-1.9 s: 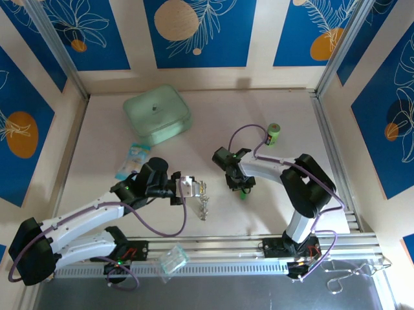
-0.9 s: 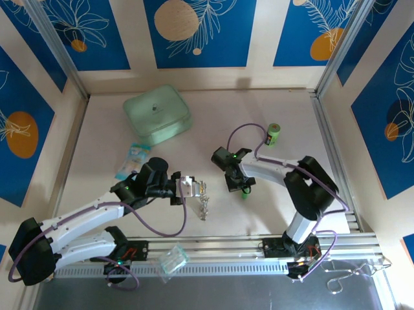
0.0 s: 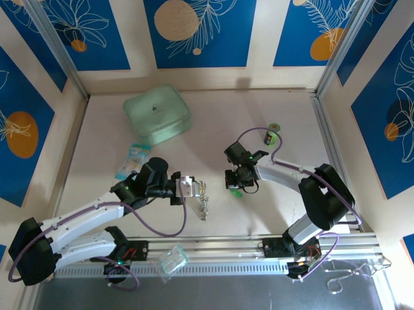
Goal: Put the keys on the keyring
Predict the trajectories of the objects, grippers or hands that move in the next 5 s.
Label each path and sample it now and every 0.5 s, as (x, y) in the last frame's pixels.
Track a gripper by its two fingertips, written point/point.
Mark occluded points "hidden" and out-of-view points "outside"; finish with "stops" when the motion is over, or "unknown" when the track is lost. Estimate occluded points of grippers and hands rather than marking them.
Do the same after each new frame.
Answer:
key with green tag: (235, 192) (235, 192) (235, 192) (235, 192) (229, 187) (220, 180) (211, 185) (208, 189) stops
robot's right gripper: (233, 185)/(233, 185) (232, 187)/(235, 186) (233, 187)/(234, 187) (233, 188)/(234, 188) (231, 181)/(231, 181) (223, 175)/(223, 175) (212, 183)/(212, 183) (208, 185)/(208, 185) (206, 183)/(206, 182) (208, 180)/(208, 179) (208, 178)/(208, 178)

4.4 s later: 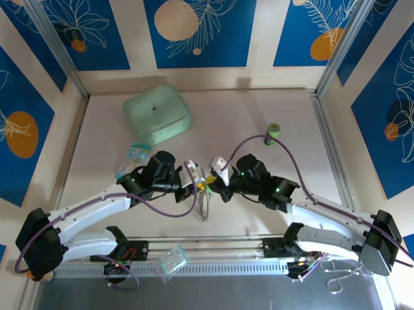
key with green tag: (207, 188) (208, 186) (209, 185) (209, 183) (208, 183) (211, 182) (217, 181) (218, 182) hidden hidden hidden
key with yellow tag: (201, 192) hidden hidden hidden hidden hidden (206, 191) (205, 187) stops
robot's right gripper: (207, 180)/(208, 180) (208, 178)/(208, 178) (209, 178)/(209, 178) (210, 178)/(210, 178) (211, 177)/(211, 177) (211, 177)/(211, 177) (217, 174)/(217, 174) (219, 177)/(219, 177) (216, 177)/(216, 177) stops

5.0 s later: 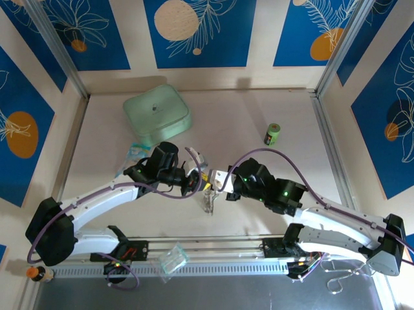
robot's right gripper: (216, 178)/(216, 177) (217, 180)/(217, 179) (217, 182)/(217, 181) (217, 178)/(217, 178) (216, 180)/(216, 179) (216, 181)/(216, 181) (216, 185)/(216, 185) (222, 190)/(225, 181) (216, 188)/(218, 180) stops

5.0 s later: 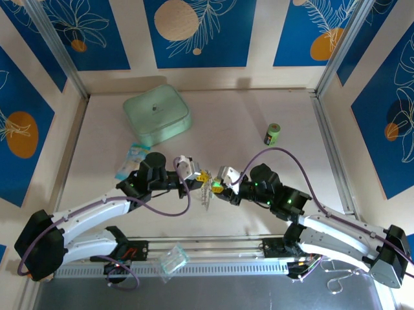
robot's right gripper: (213, 187)/(216, 179) (211, 185)/(214, 176) (211, 180)/(215, 172) (224, 173)/(227, 166) (216, 179)/(217, 172) (213, 182)/(213, 178) (212, 180)/(212, 180) (211, 182)/(212, 173) (214, 189)/(216, 181) (215, 184)/(215, 183) (216, 185)/(216, 185)

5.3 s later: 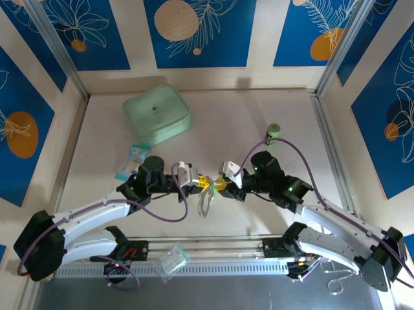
large metal keyring: (205, 199) (214, 195) (210, 197) (210, 196) (209, 199) (207, 199) (212, 200) (209, 198) stops

